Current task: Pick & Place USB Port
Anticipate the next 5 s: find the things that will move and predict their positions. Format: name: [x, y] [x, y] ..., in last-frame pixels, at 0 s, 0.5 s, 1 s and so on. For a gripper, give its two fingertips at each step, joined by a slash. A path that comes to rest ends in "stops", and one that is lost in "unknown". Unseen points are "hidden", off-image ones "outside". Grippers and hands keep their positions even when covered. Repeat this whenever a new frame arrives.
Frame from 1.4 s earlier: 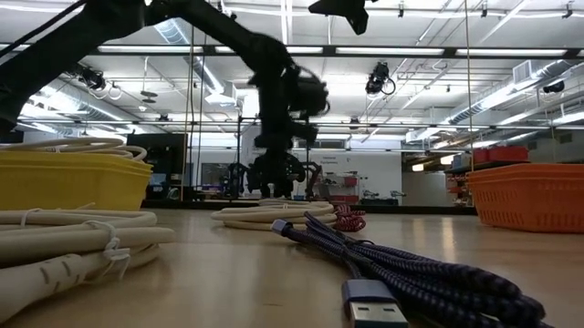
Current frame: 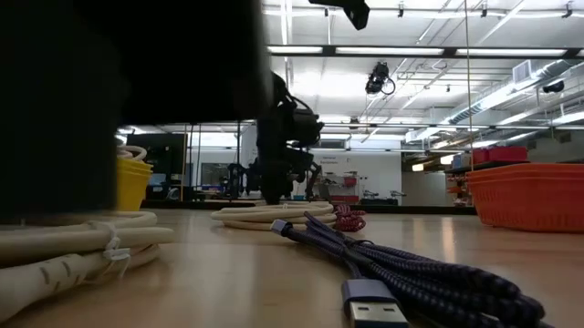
white coiled cable with plug: [279, 206] [243, 147] [207, 89] [171, 30] [100, 51] [70, 78] [75, 109] [77, 128] [73, 137] stops
robot's left gripper: [278, 216]/[278, 216] [266, 203]/[266, 204] [235, 112]/[236, 112] [186, 28]/[187, 27] [106, 63]/[107, 63] [104, 68]/[105, 68] [73, 129]/[74, 129] [106, 132]/[107, 132] [89, 149]/[91, 149] [83, 143]/[88, 142] [86, 117]/[94, 112]
robot's right gripper: outside/[311, 1] outside/[311, 8] [317, 22]/[320, 35] [321, 31]/[323, 43] stops

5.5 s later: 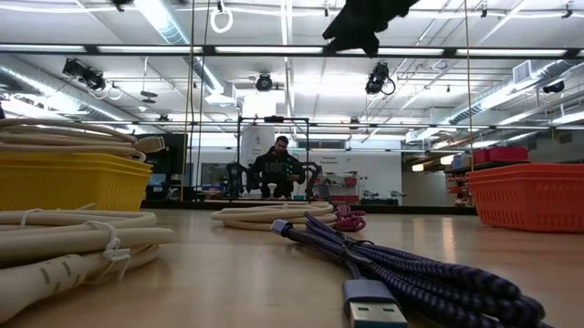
red braided USB cable: [345, 219] [345, 219] [345, 219] [346, 219] [355, 207] [398, 149] [440, 91] [481, 50] [512, 78] [543, 106] [550, 134]
robot's left gripper: [185, 4]/outside outside stops
robot's right gripper: [324, 37]/[326, 50] [352, 123]/[359, 140] [350, 163]/[363, 177] [339, 195]/[353, 206] [327, 210]/[342, 222] [339, 217]/[339, 217] [369, 111]/[369, 111] [454, 40]/[454, 40] [518, 89]/[518, 89] [541, 107]/[541, 107] [549, 130]/[549, 130]

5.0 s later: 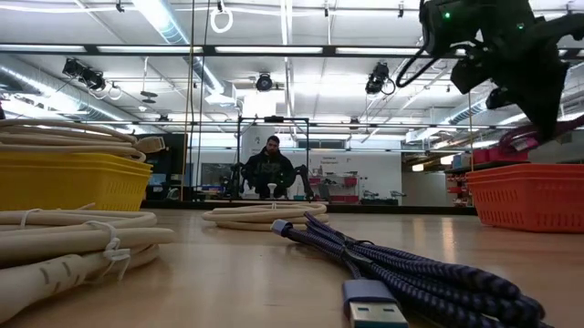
red braided USB cable: [550, 134] [538, 142] [542, 162] [543, 169] stops
white coiled cable: [266, 217] [266, 217] [266, 217] [266, 217] [266, 217] [266, 217] [266, 217] [266, 217] [266, 217] [266, 217] [242, 140]
robot's left gripper: outside outside outside outside outside [234, 69]/[231, 60] [245, 140]/[230, 132] [257, 175]/[243, 164] [256, 204]/[243, 194] [256, 237]/[248, 232] [274, 203]/[274, 202]
robot's right gripper: [549, 130]/[549, 130] [529, 141]/[529, 141] [527, 141]/[526, 142] [521, 141]/[517, 145] [346, 59]/[347, 68] outside outside outside stops

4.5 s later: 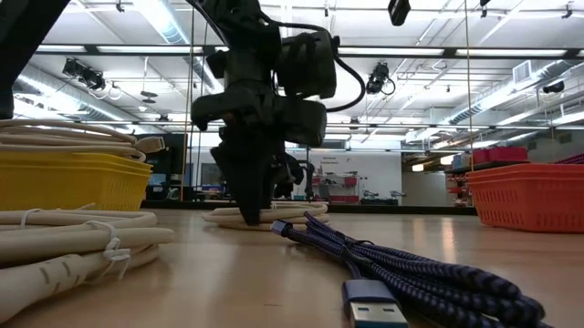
white coiled cable: [266, 217] [242, 140] [218, 63] [175, 0] [100, 41] [72, 72] [68, 105] [66, 124] stops
robot's left gripper: [256, 237]/[248, 232] [274, 203]/[274, 202] [268, 77]/[269, 77] outside [110, 40]/[111, 38] [78, 63]/[78, 59] [77, 100]/[77, 96] [80, 108]/[81, 100] [86, 92]/[87, 82] [154, 18]/outside [161, 118]/[149, 104]

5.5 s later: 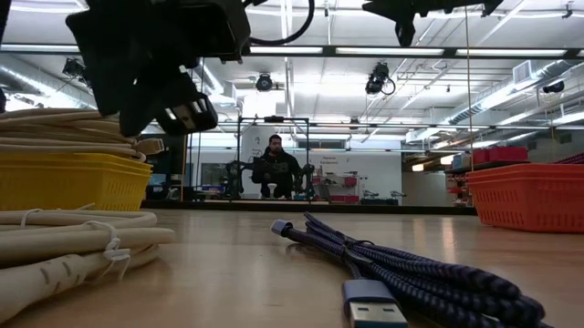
white coiled cable with twist ties: [71, 252] [71, 252] [86, 249] [124, 240] [161, 231] [215, 120] [222, 20] [133, 17] [75, 52] [73, 88] [72, 110]
robot's left gripper: [127, 127]/[108, 105] [153, 160]/[121, 134] [103, 246]/[44, 227] [145, 252]/[111, 248] [182, 232]/[177, 231] [258, 118]/[257, 117] [247, 3]/[247, 2] [154, 26]/[154, 24] [91, 69]/[90, 67] [81, 111]/[81, 110] [95, 110]/[94, 110]
robot's right gripper: [364, 0]/[363, 8] outside/[360, 1] outside outside outside outside outside/[360, 3] stops

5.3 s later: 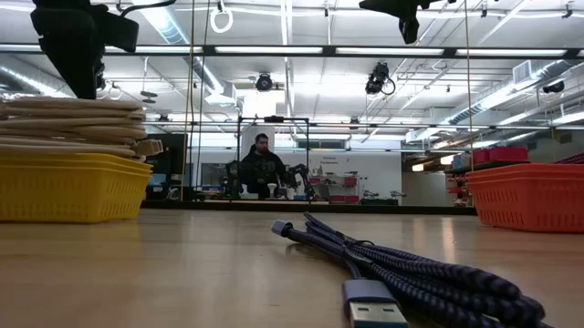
blue braided USB cable: [409, 275] [409, 275] [409, 275] [409, 275] [409, 275] [409, 275] [409, 275] [409, 275] [433, 278] [364, 176] [309, 94]
robot's left gripper: [94, 111]/[93, 109] [102, 110]/[102, 106] [182, 42]/[181, 22] [216, 65]/[208, 48] [291, 86]/[277, 65] [272, 176]/[244, 164] [335, 145]/[299, 134] [339, 204]/[302, 206] [335, 258]/[304, 268] [318, 212]/[317, 212] [263, 88]/[263, 87]
robot's right gripper: outside/[360, 6] outside/[359, 7] [343, 8]/[344, 17] outside outside outside outside outside outside outside outside

